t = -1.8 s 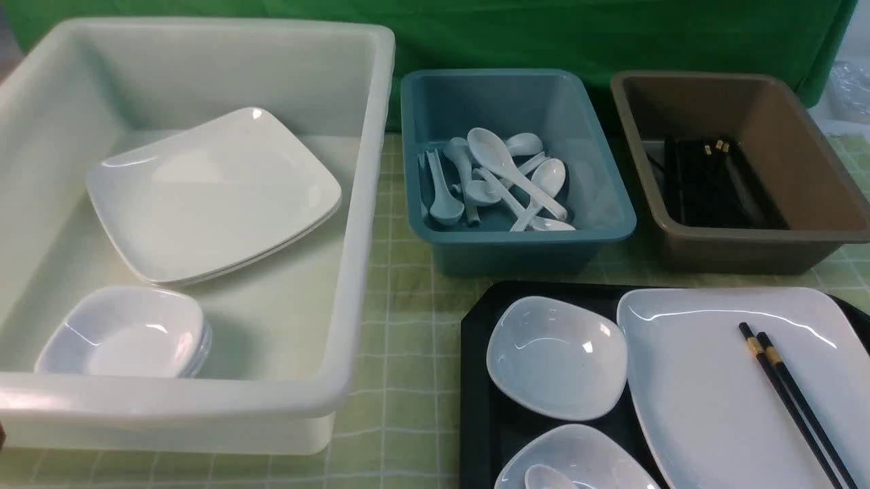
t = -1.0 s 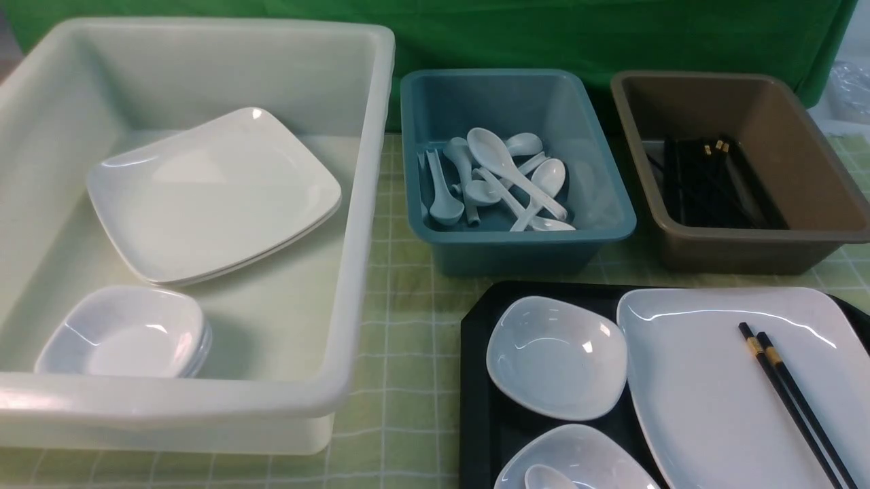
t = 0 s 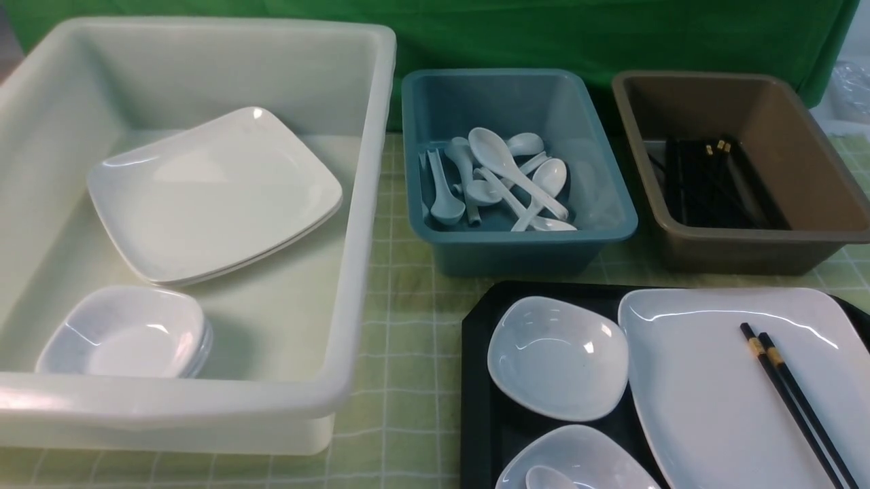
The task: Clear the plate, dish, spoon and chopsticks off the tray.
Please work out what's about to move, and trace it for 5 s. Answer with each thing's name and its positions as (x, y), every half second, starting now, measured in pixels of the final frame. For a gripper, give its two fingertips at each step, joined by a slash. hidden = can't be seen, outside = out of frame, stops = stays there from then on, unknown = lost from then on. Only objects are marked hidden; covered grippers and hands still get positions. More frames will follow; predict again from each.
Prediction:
black chopsticks with gold bands: (798, 409) (798, 409) (798, 409) (799, 410) (808, 397) (808, 139) (743, 158) (727, 179) stops
robot's left gripper: outside (165, 261)/(168, 261) (421, 381)/(423, 382) (590, 399)/(593, 401) (601, 372)/(604, 373) (712, 97)/(715, 98) (665, 234)/(668, 236) (582, 392)/(584, 394) outside outside outside
robot's right gripper: outside outside (840, 322)/(861, 323) (775, 373)/(831, 376) (792, 357)/(809, 358) outside (772, 41)/(791, 42) (839, 100)/(844, 99) outside outside (793, 456)/(795, 453)

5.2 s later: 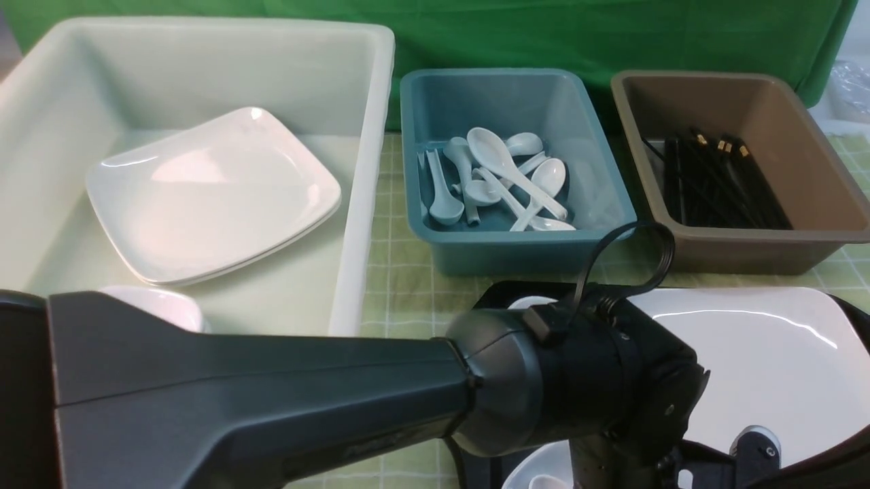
white soup spoon: (557, 485) (555, 470) (585, 268) (541, 235) (502, 211) stops
small white dish: (582, 474) (582, 471) (582, 471) (582, 471) (582, 471) (582, 471) (582, 471) (588, 471) (557, 449) (377, 335) (196, 221)
robot's left gripper: outside outside (636, 278)/(638, 280) (552, 121)/(554, 122) (492, 167)/(530, 181) (511, 442)/(511, 442) (541, 453)/(573, 488) (527, 480)/outside (552, 482)/outside (540, 372)/(543, 374) (169, 185)/(172, 184)
robot's right gripper: (757, 456)/(759, 453) (756, 426)/(758, 422) (767, 325)/(769, 322) (778, 207)/(780, 206) (749, 247)/(751, 246) (750, 272)/(753, 271) (748, 286)/(752, 285) (817, 239)/(821, 237) (830, 234)/(836, 231) (817, 230)/(823, 226) (585, 159)/(587, 157)

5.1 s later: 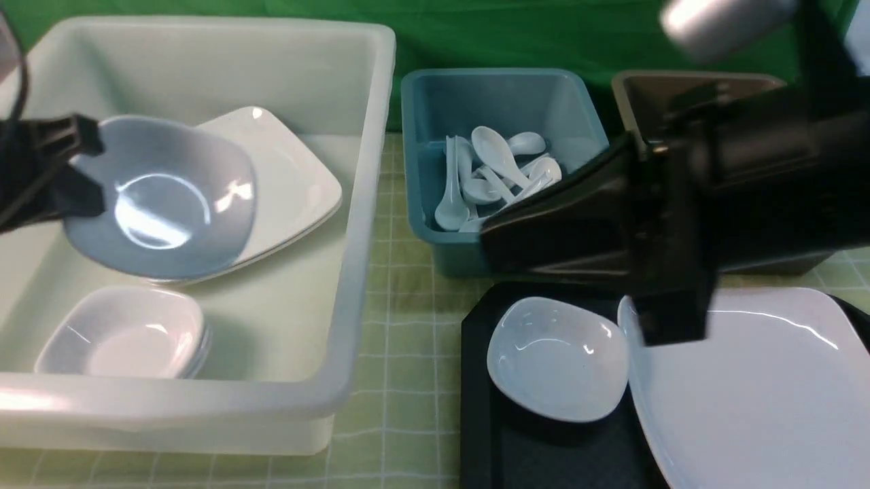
small white dish: (160, 198) (137, 275) (118, 335) (116, 334) hidden hidden (116, 334) stops
small white dish: (557, 357) (557, 357) (557, 357) (557, 357) (556, 345) (548, 284) (498, 245) (282, 294) (108, 334) (106, 331) (104, 327)
robot's left gripper: (117, 203)/(120, 201) (71, 297)/(74, 295) outside/(41, 275) (403, 309)/(403, 309) (540, 405)/(557, 435) (538, 399)/(557, 437) (582, 189)/(584, 192) (211, 194)/(214, 195) (188, 340)/(190, 341) (172, 325)/(199, 335) (125, 319)/(164, 328)
robot's right gripper: (516, 187)/(518, 184) (331, 204)/(333, 202) (369, 216)/(373, 212) (780, 160)/(785, 157) outside outside (855, 127)/(859, 126) (494, 146)/(496, 145) (360, 175)/(363, 173) (365, 190)/(367, 188) (424, 202)/(426, 200)

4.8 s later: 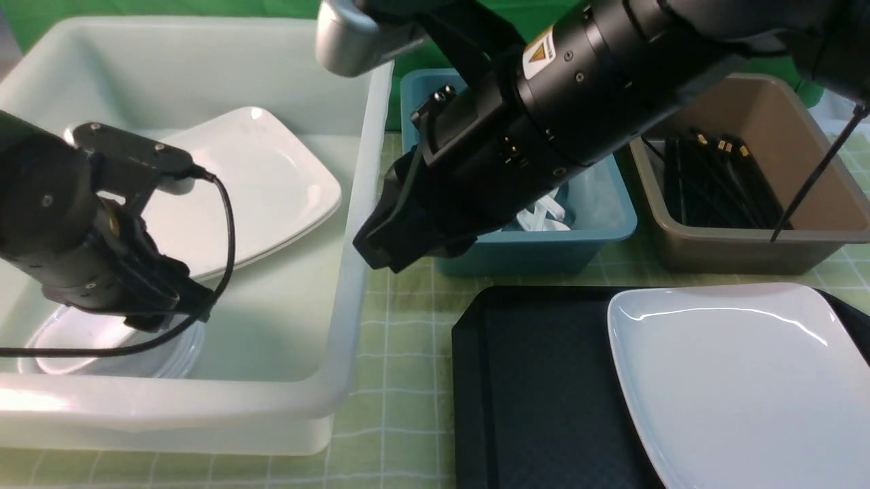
large white square plate: (750, 391) (750, 391) (750, 391) (755, 396) (759, 401) (763, 405) (739, 374) (662, 212) (353, 75) (171, 74) (172, 121)
robot's left gripper: (135, 314)/(176, 326) (138, 355)/(174, 358) (481, 282)/(481, 282) (599, 312)/(636, 327) (624, 331)/(671, 344) (647, 342)/(664, 346) (672, 254)/(676, 256) (603, 85)/(606, 86) outside (36, 12)/(38, 10) (89, 103)/(91, 102)
robot's right gripper: (374, 206)/(376, 204) (466, 152)/(469, 150) (830, 113)/(836, 110) outside outside outside outside outside (723, 80)/(726, 78) (464, 66)/(467, 63) (434, 87)/(437, 84)

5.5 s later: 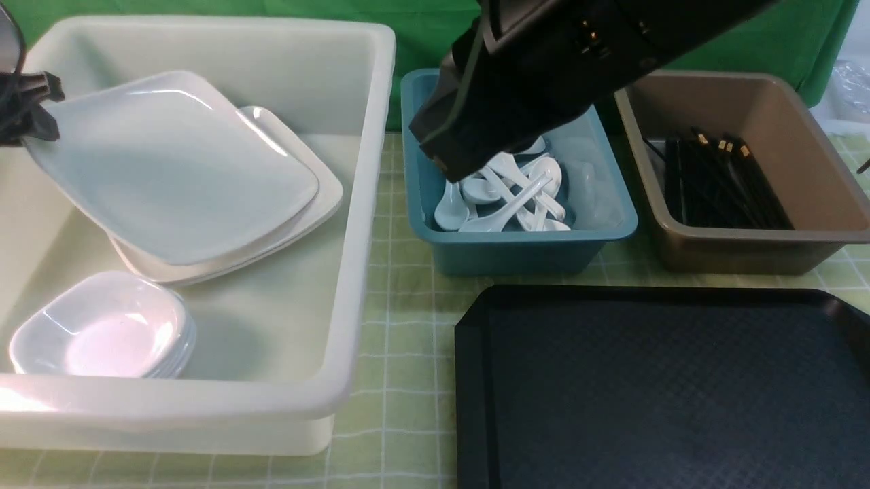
large white square plate: (173, 167) (190, 182) (201, 192) stops
robot's left gripper: (47, 140)/(71, 132) (21, 144)/(59, 136) (224, 169)/(224, 169) (277, 280)/(278, 280) (243, 260)/(243, 260) (225, 218)/(226, 218) (271, 207)/(271, 207) (171, 189)/(171, 189) (70, 369)/(70, 369) stops
robot's right gripper: (426, 86)/(429, 83) (429, 92)/(433, 89) (404, 30)/(408, 28) (413, 54)/(417, 52) (415, 59)/(418, 57) (423, 76)/(426, 73) (497, 52)/(501, 49) outside outside outside outside

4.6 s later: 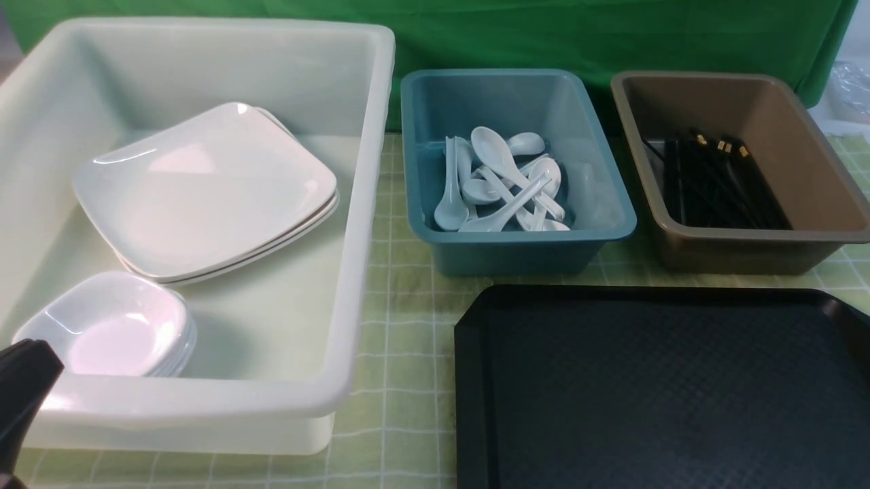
robot's left gripper: (62, 368)/(62, 368) (63, 369)/(63, 369) (13, 396)/(13, 396) (20, 440)/(21, 440) stops
robot's right gripper: outside outside outside outside outside outside outside outside (852, 389)/outside outside outside

